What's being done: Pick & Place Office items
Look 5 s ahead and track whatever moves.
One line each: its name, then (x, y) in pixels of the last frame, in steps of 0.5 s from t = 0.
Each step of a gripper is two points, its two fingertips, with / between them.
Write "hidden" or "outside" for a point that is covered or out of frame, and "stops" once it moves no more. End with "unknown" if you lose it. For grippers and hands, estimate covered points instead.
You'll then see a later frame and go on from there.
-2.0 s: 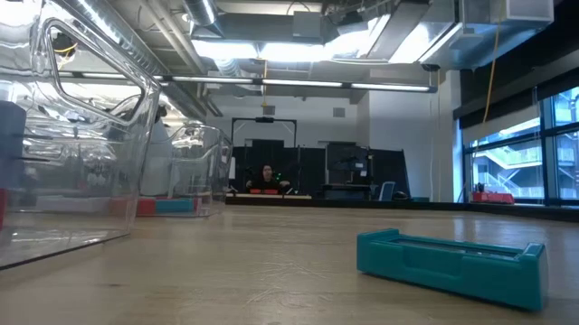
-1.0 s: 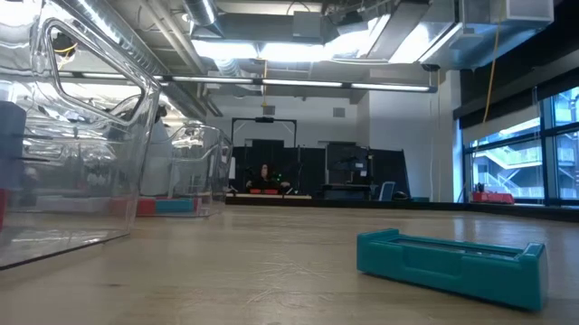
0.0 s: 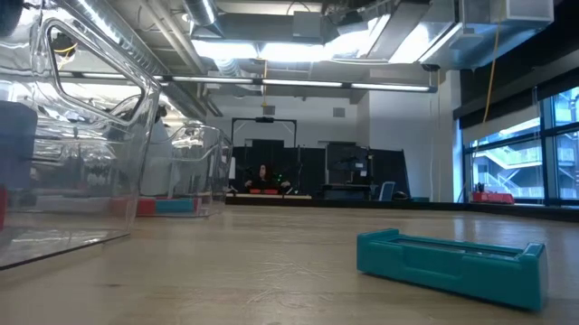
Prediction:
teal plastic dispenser: (452, 268) (452, 268) (452, 268) (452, 268) (451, 262) (442, 258) hidden hidden hidden hidden hidden
blue-grey box: (13, 144) (28, 143) (38, 142) stops
red plastic block: (2, 209) (14, 214) (25, 217) stops
robot's right gripper: outside/(353, 7) outside/(375, 43) (395, 81)/(452, 146) (398, 228)/(439, 235) (417, 294)/(434, 265) (425, 286)/(433, 274) (331, 68)/(345, 84) outside outside outside outside

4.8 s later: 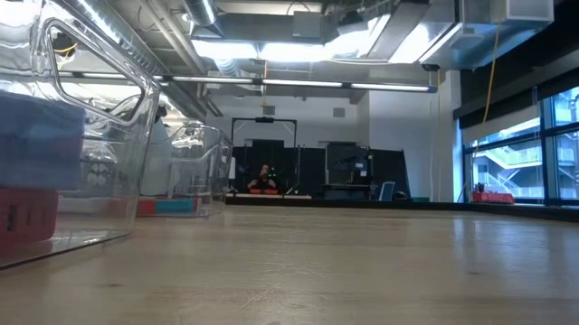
teal plastic dispenser: hidden hidden hidden hidden (340, 2) (337, 2) (327, 7) (327, 9) (326, 11) (317, 21) (275, 63)
robot's left gripper: outside outside (321, 8)/outside outside outside outside (321, 10)/(325, 2) (320, 11)/(324, 3) (320, 10)/(324, 2) (318, 17)/(323, 8) (279, 59)/(284, 53)
robot's right gripper: outside outside outside outside/(336, 0) (331, 2)/(335, 4) outside outside outside outside/(428, 25) (432, 57)/(433, 83) (435, 91)/(438, 115)

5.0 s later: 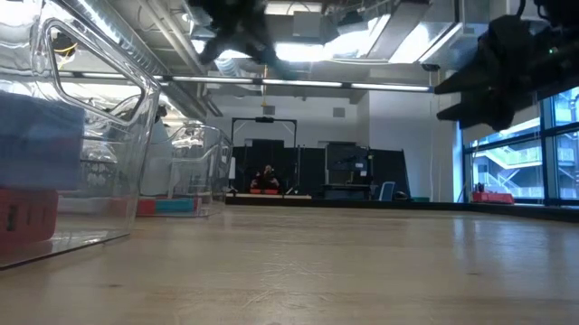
teal plastic dispenser: (275, 63) (176, 139) hidden hidden hidden hidden hidden hidden hidden hidden hidden
robot's left gripper: (279, 59)/(284, 53) (169, 126)/(176, 125) (136, 161)/(145, 161) (128, 161)/(148, 162) (196, 79)/(208, 69) (210, 34)/(215, 17) (153, 26)/(156, 10) (156, 3)/outside (172, 48)/(170, 29) (175, 66)/(173, 47) (164, 100)/(172, 89)
robot's right gripper: (435, 91)/(438, 115) (437, 110)/(445, 127) (437, 111)/(446, 128) (437, 110)/(446, 129) (440, 115)/(444, 127) (444, 112)/(444, 129) (452, 115)/(450, 138) (446, 116)/(449, 137) (447, 116)/(449, 137) (447, 118)/(449, 138) (443, 124)/(453, 139)

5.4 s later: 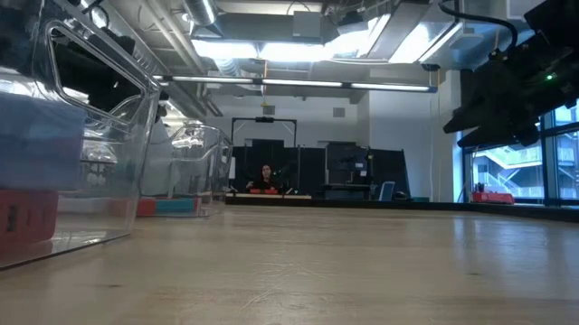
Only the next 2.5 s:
robot's left gripper: (161, 109)/(169, 101) (160, 106)/(169, 99) (155, 122)/(165, 117) stops
robot's right gripper: (445, 131)/(459, 144) (445, 130)/(460, 142) (445, 130)/(465, 137) (449, 141)/(459, 153) (467, 144)/(466, 164) (467, 144)/(466, 164)

